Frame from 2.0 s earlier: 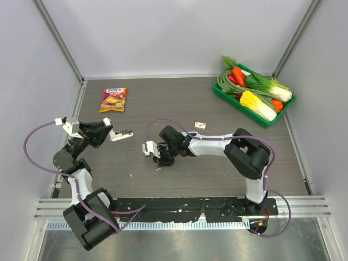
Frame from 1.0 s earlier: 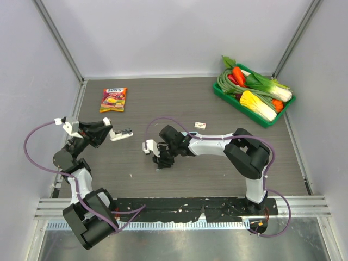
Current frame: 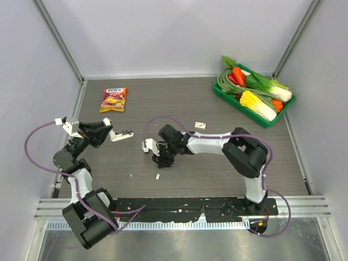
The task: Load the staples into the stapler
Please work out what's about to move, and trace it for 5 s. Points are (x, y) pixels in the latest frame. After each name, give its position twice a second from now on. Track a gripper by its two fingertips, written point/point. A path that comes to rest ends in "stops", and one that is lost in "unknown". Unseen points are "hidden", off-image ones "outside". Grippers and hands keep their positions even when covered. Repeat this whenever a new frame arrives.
white stapler: (119, 134) (120, 134) (124, 135) (132, 138) (147, 144) (160, 149) (162, 150) (164, 151) (164, 151) (165, 150) (168, 149)
robot's left gripper: (107, 122)/(110, 125) (107, 122)/(110, 125) (113, 123)/(117, 126) (124, 125)/(127, 129) (139, 128)/(141, 131) (157, 134)/(157, 139) (160, 135)/(160, 140) (160, 136)/(161, 140) (161, 136)/(161, 140) (161, 133)/(161, 142) (151, 123)/(155, 140)
robot's right gripper: (159, 168)/(159, 163) (160, 167)/(160, 162) (165, 175)/(162, 168) (162, 178)/(159, 171) (166, 159)/(164, 151) (165, 146)/(164, 138) (164, 152)/(163, 144) (162, 157)/(161, 150) (162, 155)/(161, 150) (162, 155)/(162, 150) (165, 153)/(166, 148)

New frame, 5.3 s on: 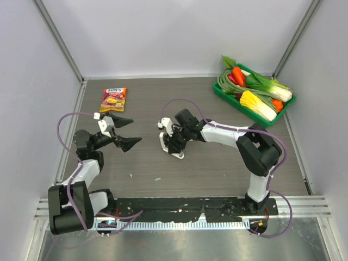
robot's left gripper: (133, 121)/(141, 137) (129, 123)/(138, 138) (128, 123)/(137, 138) (129, 123)/(137, 138) (128, 124)/(137, 138) (125, 124)/(136, 136) (124, 124)/(135, 136) (124, 124)/(135, 136) (125, 125)/(136, 137) (136, 123)/(143, 141) (171, 144)/(165, 161)
robot's right gripper: (169, 153)/(171, 148) (166, 156)/(169, 152) (164, 154)/(168, 149) (164, 150)/(170, 142) (165, 160)/(165, 151) (166, 182)/(163, 174) (161, 181)/(158, 173) (159, 181)/(158, 177) (159, 180)/(158, 178) (166, 168)/(165, 166) (177, 156)/(176, 154)

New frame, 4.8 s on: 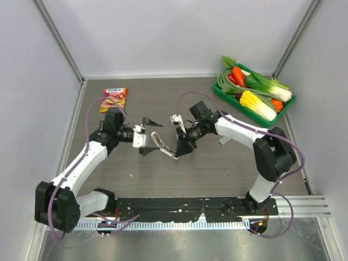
robot's left gripper: (162, 127)/(161, 148) (172, 153)/(165, 166) (176, 155)/(171, 166) (177, 157)/(175, 163) (178, 157)/(177, 160) (178, 158)/(178, 159) (178, 155)/(178, 156) (185, 147)/(185, 148) (187, 136)/(188, 136) (189, 139)/(189, 139) (189, 141)/(189, 141)
robot's right gripper: (175, 157)/(175, 155) (179, 157)/(178, 155) (179, 157)/(178, 156) (179, 158)/(179, 156) (180, 158)/(179, 157) (180, 159)/(179, 157) (193, 153)/(192, 147) (199, 147)/(199, 137) (194, 151)/(194, 142) (193, 141)/(194, 132) (193, 141)/(194, 134)

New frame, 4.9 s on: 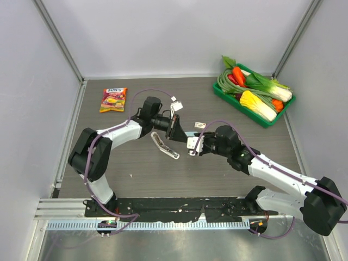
small metal staple strip: hidden hidden hidden (191, 142) (191, 145) (186, 154) (176, 144) hidden hidden hidden hidden
robot's left gripper: (189, 141)/(189, 141) (189, 141)/(189, 141) (190, 142)/(190, 142) (190, 142)/(190, 142) (190, 141)/(189, 143) (171, 116)/(172, 119) (131, 106)/(145, 112) (124, 114)/(139, 119) (125, 116)/(140, 121) stops
robot's right gripper: (193, 141)/(194, 134) (191, 143)/(192, 138) (192, 143)/(192, 139) (192, 143)/(192, 139) (192, 145)/(192, 141) (188, 148)/(188, 144) (178, 149)/(179, 146) (178, 156)/(179, 154) stops

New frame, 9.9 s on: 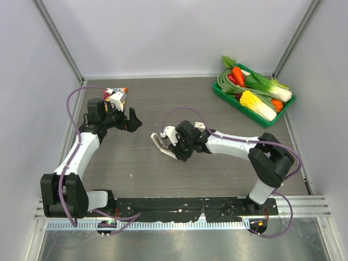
robot's left gripper: (127, 118)/(141, 123) (130, 119)/(144, 125) (139, 127)/(149, 133) (148, 130)/(154, 134) (154, 133)/(159, 138) (152, 130)/(159, 136) (139, 124)/(146, 131) (142, 133)/(146, 141) (145, 135)/(149, 144) (148, 136)/(152, 144) (148, 136)/(152, 144)
robot's right gripper: (178, 158)/(181, 153) (188, 145)/(191, 140) (181, 160)/(182, 154) (179, 155)/(180, 151) (179, 155)/(179, 152) (179, 156)/(180, 150) (177, 145)/(177, 138) (177, 153)/(175, 146) (177, 155)/(176, 147) (175, 152)/(175, 145) (174, 155)/(175, 148)

